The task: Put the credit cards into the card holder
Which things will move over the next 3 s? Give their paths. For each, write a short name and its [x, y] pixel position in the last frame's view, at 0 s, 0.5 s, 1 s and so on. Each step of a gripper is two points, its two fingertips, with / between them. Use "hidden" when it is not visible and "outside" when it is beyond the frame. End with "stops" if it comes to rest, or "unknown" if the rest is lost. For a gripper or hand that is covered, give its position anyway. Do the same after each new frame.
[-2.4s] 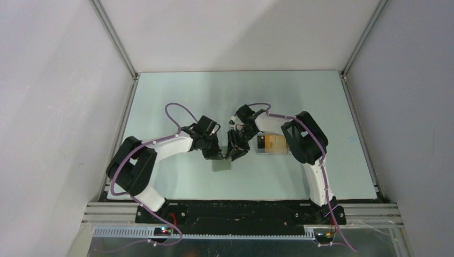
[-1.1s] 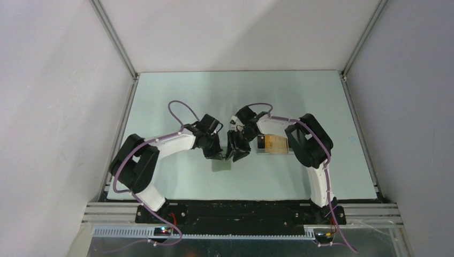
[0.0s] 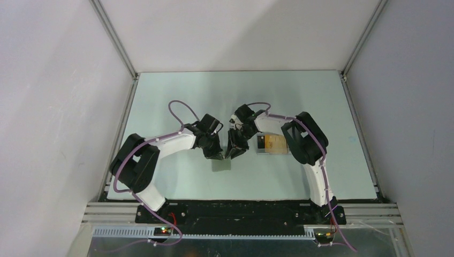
robot's left gripper: [222, 158]/[222, 158] [222, 158]/[222, 158] [222, 159]/[222, 159] [221, 159]/[221, 159] [219, 159]/[221, 158] [199, 144]/[216, 135] [186, 131]/[204, 125]
robot's right gripper: [227, 158]/[230, 159] [227, 159]/[230, 160] [228, 161]/[230, 161] [228, 162]/[230, 162] [226, 160]/[236, 159] [229, 142]/[247, 141] [254, 132]/[273, 133]

